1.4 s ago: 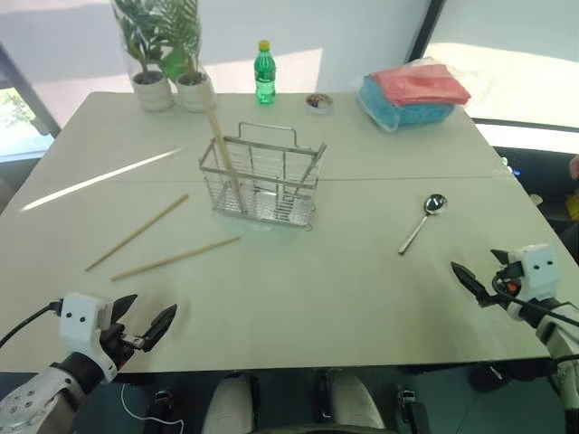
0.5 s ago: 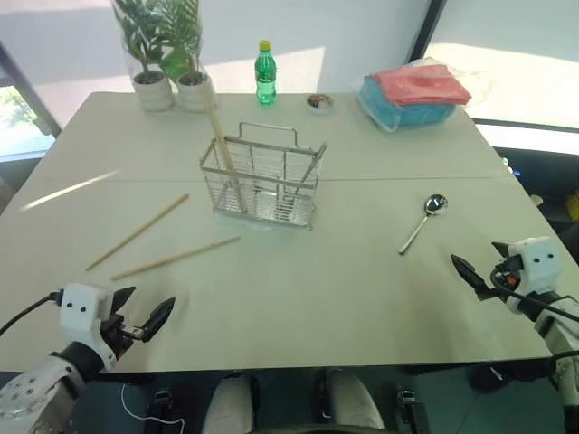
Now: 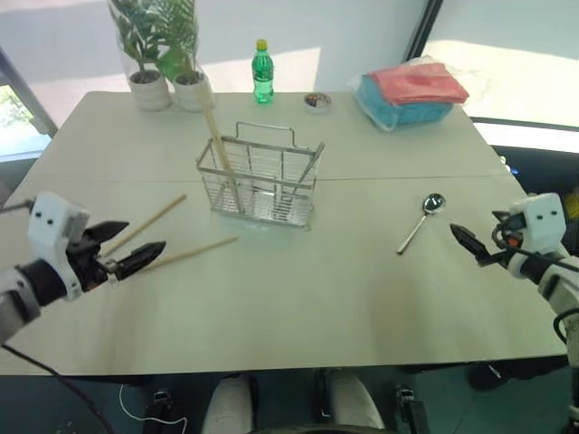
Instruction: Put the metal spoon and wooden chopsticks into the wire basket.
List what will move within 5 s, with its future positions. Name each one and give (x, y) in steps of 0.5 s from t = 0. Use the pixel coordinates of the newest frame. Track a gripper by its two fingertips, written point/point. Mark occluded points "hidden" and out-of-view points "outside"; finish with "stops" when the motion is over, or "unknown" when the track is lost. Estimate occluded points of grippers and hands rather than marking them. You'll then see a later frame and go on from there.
metal spoon: (423, 223) (421, 223) (419, 223) (416, 222) (417, 220) (426, 184) (377, 103) (309, 87) (291, 113) (296, 139) (301, 165)
left gripper: (129, 223)/(166, 242) (178, 211)/(206, 239) (227, 199)/(245, 236) (250, 191)/(264, 231) (248, 188)/(264, 227) (237, 172)/(255, 210) (207, 148)/(232, 181) (189, 136)/(219, 167) (177, 140)/(207, 170) (152, 155)/(182, 181) (127, 169)/(157, 191)
right gripper: (450, 224)/(491, 212) (430, 219)/(469, 208) (411, 213)/(446, 204) (399, 209)/(432, 203) (408, 203)/(421, 201) (422, 160)/(427, 159) (371, 72)/(377, 70) (302, 59)/(308, 57) (291, 103)/(297, 94) (313, 165)/(319, 138) (335, 227)/(340, 181)

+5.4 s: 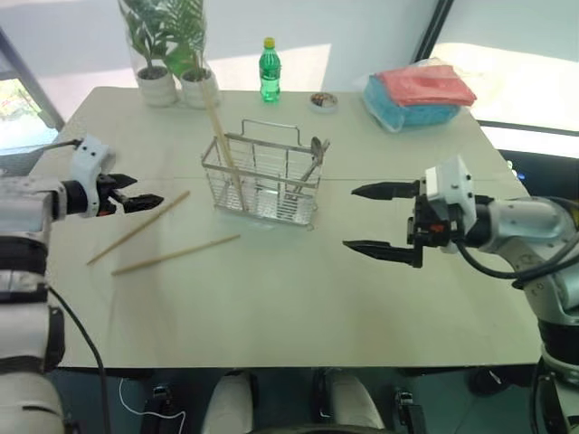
wooden chopstick: (137, 232) (137, 232) (135, 230) (126, 175) (167, 86) (214, 87) (228, 122) (234, 140) (233, 144) (233, 144) (226, 144)
wooden chopstick: (175, 259) (175, 259) (175, 259) (175, 259) (175, 259) (175, 259) (175, 259) (175, 259) (175, 259) (175, 253) (149, 268)
left gripper: (138, 181)/(164, 199) (153, 202)/(175, 222) (157, 206)/(166, 214) (137, 152)/(139, 155) (162, 46)/(165, 48) (211, 51)/(216, 53) (214, 106)/(221, 121) (193, 142)/(204, 176) (206, 206)/(208, 242) (215, 235)/(216, 251) (189, 260)/(190, 265)
right gripper: (343, 242)/(351, 192) (350, 248)/(363, 198) (353, 246)/(368, 197) (355, 241)/(370, 192) (352, 239)/(366, 191) (350, 234)/(365, 188) (349, 228)/(366, 184) (349, 223)/(366, 181) (351, 223)/(370, 183) (352, 228)/(371, 188) (353, 232)/(371, 190)

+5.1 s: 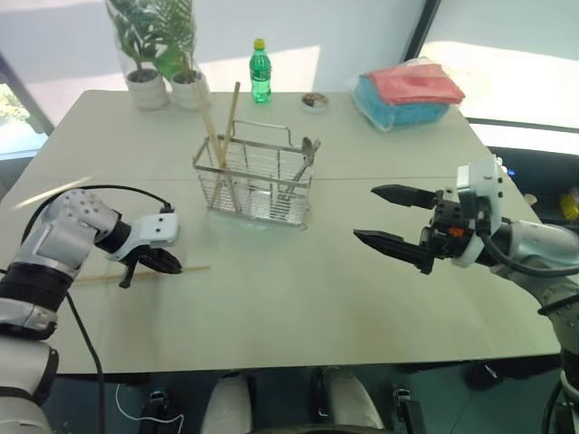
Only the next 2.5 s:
wooden chopstick: (141, 274) (203, 89) (209, 72) (227, 80) (231, 106) (231, 131)
left gripper: (180, 266)/(181, 271) (212, 53)/(214, 59) (214, 24)/(217, 29) (229, 36)/(233, 40) (198, 24)/(222, 34) (138, 8)/(182, 32)
right gripper: (353, 231)/(371, 190) (349, 230)/(366, 188) (347, 228)/(365, 187) (346, 232)/(365, 192) (349, 227)/(369, 189) (353, 219)/(374, 181)

